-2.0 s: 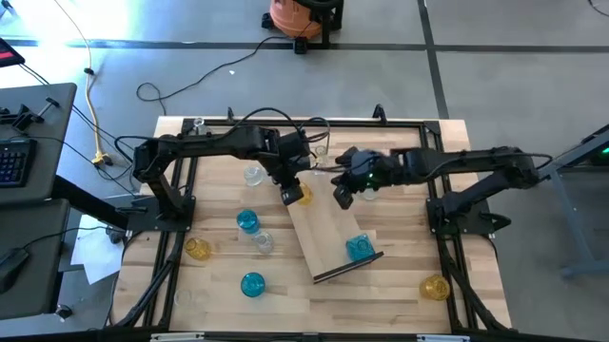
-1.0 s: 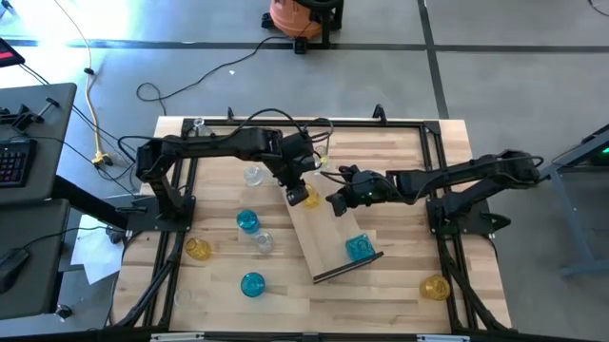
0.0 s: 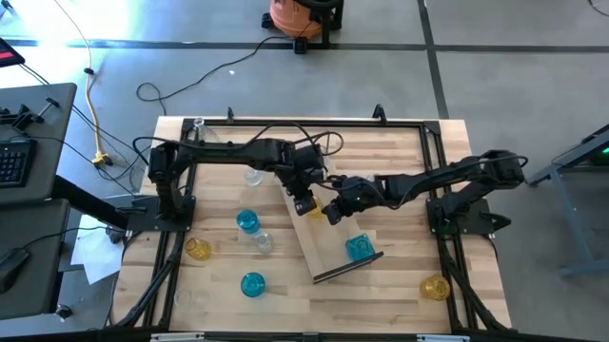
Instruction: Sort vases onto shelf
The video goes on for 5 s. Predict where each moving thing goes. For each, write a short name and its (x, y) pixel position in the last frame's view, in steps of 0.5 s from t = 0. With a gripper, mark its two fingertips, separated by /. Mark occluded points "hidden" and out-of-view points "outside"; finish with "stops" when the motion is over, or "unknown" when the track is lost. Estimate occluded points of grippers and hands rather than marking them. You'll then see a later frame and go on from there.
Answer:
robot's left gripper: (310, 203)/(311, 204) (311, 203)/(312, 205) (313, 204)/(314, 209) (312, 206)/(314, 211) (312, 206)/(314, 211) (308, 202)/(311, 208) (310, 200)/(312, 207) (307, 199)/(309, 206) (300, 187)/(301, 191) (297, 194)/(298, 196) (290, 184)/(291, 185)
robot's right gripper: (322, 212)/(322, 212) (321, 213)/(321, 213) (321, 213)/(321, 213) (321, 213)/(321, 213) (321, 213)/(321, 213) (321, 213)/(321, 213) (321, 211)/(321, 211) (321, 210)/(321, 210) (320, 208)/(320, 208) (332, 178)/(332, 178) (354, 142)/(354, 142)

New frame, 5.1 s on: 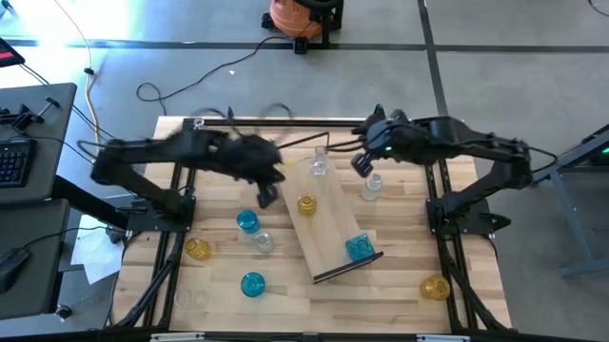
small amber glass vase: (307, 204) (307, 204) (307, 204) (307, 204) (307, 204) (308, 203) (308, 202) (309, 201) (311, 197) stops
robot's left gripper: (283, 177)/(283, 177) (222, 145)/(223, 145) (270, 187)/(270, 187) (286, 214)/(286, 214) (297, 215)/(297, 215) (300, 208)/(300, 208) (301, 203)/(301, 203) (297, 216)/(297, 216) (306, 215)/(306, 215) (308, 205)/(308, 205) (307, 207)/(307, 208)
robot's right gripper: (359, 139)/(359, 139) (370, 132)/(370, 132) (370, 131)/(370, 131) (372, 123)/(372, 123) (379, 110)/(379, 110) stops

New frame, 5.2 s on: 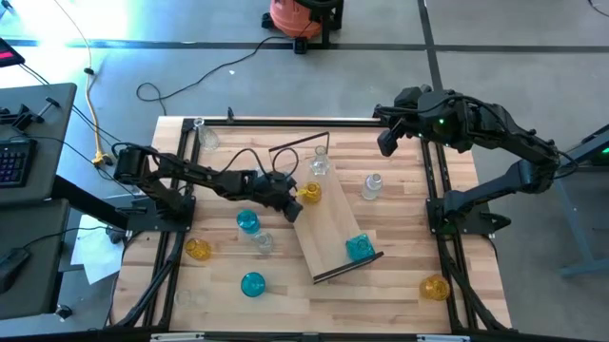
small amber glass vase: (312, 193) (317, 190) (321, 187) (321, 187) (321, 187) (322, 185) (325, 181) stops
robot's left gripper: (303, 208)/(303, 208) (307, 197)/(307, 197) (313, 188)/(313, 188) (311, 202)/(311, 202) (311, 196)/(312, 196) (317, 199)/(317, 199) (322, 187)/(322, 188) (321, 187)/(321, 187) (320, 185)/(320, 185) (325, 196)/(325, 196) (277, 176)/(277, 176)

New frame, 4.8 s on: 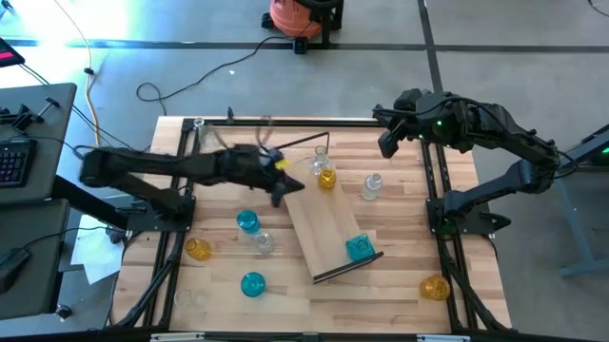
robot's left gripper: (304, 186)/(304, 186) (239, 174)/(239, 175) (222, 184)/(223, 185) (235, 213)/(235, 221) (242, 189)/(245, 200) (252, 173)/(256, 181) (250, 169)/(253, 179) (251, 171)/(252, 180) (257, 171)/(258, 180) (258, 173)/(260, 181) (257, 177)/(257, 178)
robot's right gripper: (376, 116)/(376, 116) (341, 150)/(341, 150) (291, 173)/(291, 173) (298, 166)/(298, 166) (317, 152)/(317, 152) (318, 152)/(318, 152) (320, 157)/(320, 157) (325, 158)/(325, 158) (325, 160)/(325, 160) stops

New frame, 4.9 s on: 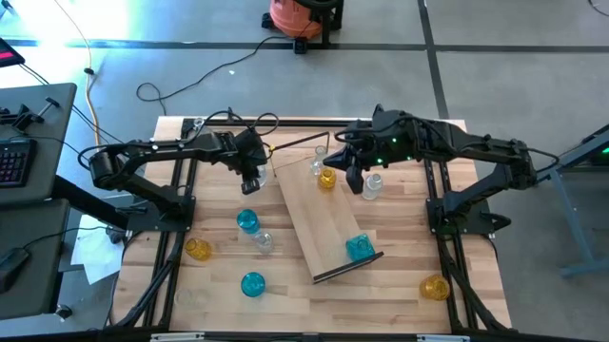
clear ribbed glass vase: (257, 176) (250, 180) (247, 189) (256, 193) (273, 182) (288, 181) (291, 181) stops
robot's left gripper: (257, 177)/(258, 178) (252, 180)/(252, 181) (250, 186)/(251, 187) (259, 190)/(259, 191) (273, 183)/(273, 184) (289, 180)/(289, 181) (294, 177)/(294, 178) (294, 175)/(295, 179) (291, 175)/(292, 180) (284, 187)/(284, 187) (278, 193)/(278, 193)
robot's right gripper: (324, 163)/(324, 163) (324, 167)/(324, 167) (324, 167)/(324, 167) (324, 167)/(324, 167) (324, 169)/(324, 169) (324, 172)/(324, 172) (326, 176)/(326, 176) stops

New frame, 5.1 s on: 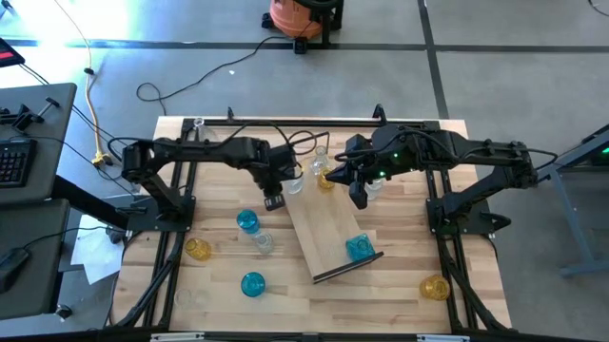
clear ribbed glass vase: (293, 181) (293, 181) (293, 181) (295, 181) (297, 180) (301, 178) (305, 176) stops
robot's left gripper: (280, 194)/(280, 194) (287, 190)/(287, 190) (287, 189)/(287, 189) (291, 187)/(291, 187) (296, 185)/(296, 185) (301, 183)/(301, 183) (305, 183)/(305, 183) (304, 182)/(304, 182) (305, 179)/(305, 179) (302, 187)/(302, 187) (281, 160)/(281, 160)

